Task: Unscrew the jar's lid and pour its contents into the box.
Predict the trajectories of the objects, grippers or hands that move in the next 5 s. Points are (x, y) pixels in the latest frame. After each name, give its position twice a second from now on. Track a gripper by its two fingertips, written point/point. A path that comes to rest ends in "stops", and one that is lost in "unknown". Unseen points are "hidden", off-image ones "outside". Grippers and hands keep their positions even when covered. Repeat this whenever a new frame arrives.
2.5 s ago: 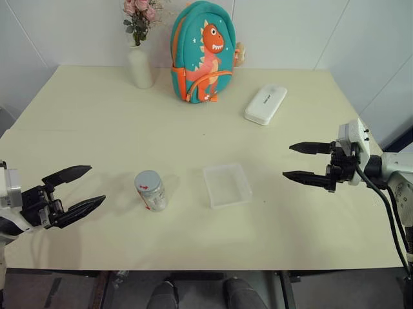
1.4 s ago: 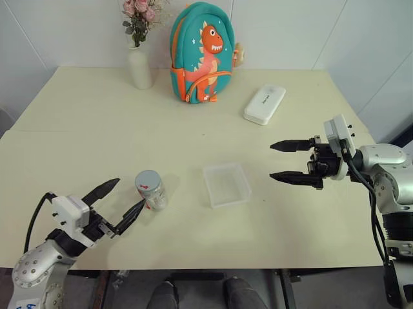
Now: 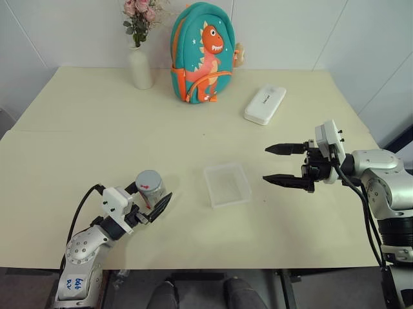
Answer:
silver jar: (152, 193) (153, 184) (154, 172) (174, 158) (187, 155) (190, 154) (191, 155) (189, 162) (194, 174) (189, 172) (194, 169)
gray lid with red mark: (148, 182) (150, 171) (150, 157) (172, 143) (185, 140) (189, 139) (190, 140) (188, 145) (194, 158) (190, 156) (194, 153)
left gripper: (148, 178)/(172, 192) (155, 170)/(170, 182) (160, 159)/(170, 173) (180, 145)/(188, 159) (193, 141)/(199, 156) (197, 142)/(203, 157) (197, 143)/(203, 158) (196, 151)/(199, 169) (205, 162)/(206, 182) (200, 160)/(203, 181) (202, 157)/(206, 176)
right gripper: (265, 149)/(263, 178) (251, 134)/(243, 160) (234, 115)/(217, 139) (218, 109)/(193, 128) (201, 116)/(175, 136) (198, 121)/(172, 141) (190, 126)/(173, 140) (183, 130)/(172, 151) (182, 142)/(180, 169) (183, 137)/(186, 180) (179, 125)/(172, 163)

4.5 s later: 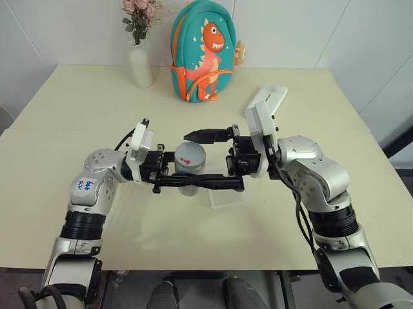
silver jar: (189, 172) (194, 169) (198, 168) (196, 168) (192, 170) (191, 171) (198, 171) stops
gray lid with red mark: (190, 156) (194, 153) (197, 150) (196, 152) (192, 154) (191, 155) (198, 154) stops
left gripper: (200, 160)/(203, 181) (202, 157)/(206, 176) (204, 155)/(209, 175) (203, 156)/(208, 175) (200, 158)/(205, 176) (200, 159)/(205, 177) (205, 158)/(210, 177) stops
right gripper: (183, 137)/(186, 180) (179, 125)/(172, 163) (177, 125)/(170, 163) (183, 127)/(176, 163) (197, 127)/(191, 163) (204, 127)/(197, 163) (180, 130)/(171, 167) (183, 126)/(175, 163) (199, 128)/(192, 164) (220, 129)/(210, 163) (209, 130)/(201, 165)

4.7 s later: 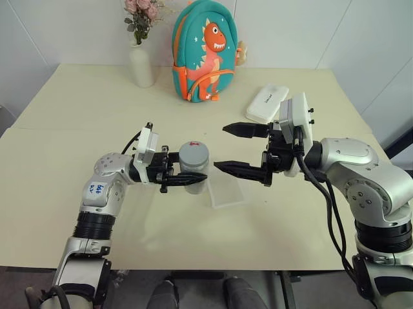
right gripper: (222, 129)/(213, 164) (201, 130)/(193, 165) (180, 131)/(172, 167) (188, 131)/(180, 167) (199, 132)/(190, 168) (213, 133)/(203, 167) (235, 130)/(223, 160) (235, 128)/(224, 159) (211, 126)/(201, 160) (195, 130)/(186, 162) (191, 137)/(183, 164)

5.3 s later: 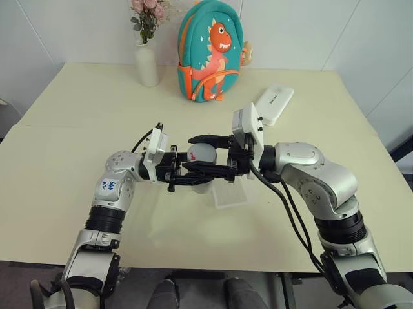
silver jar: (202, 171) (203, 169) (204, 166) (202, 161) (195, 157) (191, 149) (195, 141) (199, 134) (227, 147) (242, 134) (244, 139)
gray lid with red mark: (202, 155) (202, 152) (203, 148) (216, 137) (246, 119) (277, 119) (288, 153) (299, 187) (300, 193) stops
left gripper: (209, 159)/(214, 178) (210, 156)/(215, 176) (211, 153)/(216, 172) (210, 148)/(216, 167) (203, 146)/(209, 164) (199, 138)/(205, 157) (201, 130)/(207, 152) (204, 121)/(210, 147) (242, 142)/(233, 155) (257, 140)/(248, 142) (257, 145)/(248, 146)
right gripper: (188, 141)/(181, 165) (187, 138)/(182, 162) (187, 134)/(183, 160) (200, 123)/(196, 149) (234, 105)/(226, 127) (268, 105)/(255, 124) (288, 138)/(271, 155) (307, 170)/(287, 187) (305, 169)/(289, 195) (304, 165)/(287, 189) (299, 161)/(282, 184)

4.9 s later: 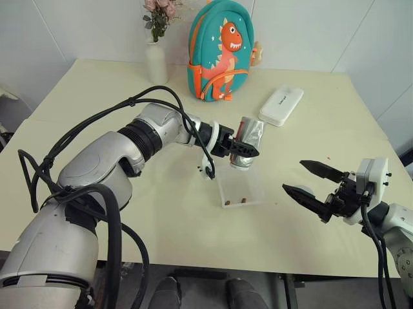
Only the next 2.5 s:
silver jar: (247, 143) (233, 121) (204, 137) (183, 154) (186, 153) (183, 156)
left gripper: (259, 153)/(251, 150) (247, 110)/(238, 130) (210, 125)/(213, 139) (183, 142)/(195, 153) (182, 136)/(198, 156) (161, 159)/(169, 180)
right gripper: (299, 162)/(282, 185) (296, 160)/(281, 183) (295, 154)/(285, 181) stops

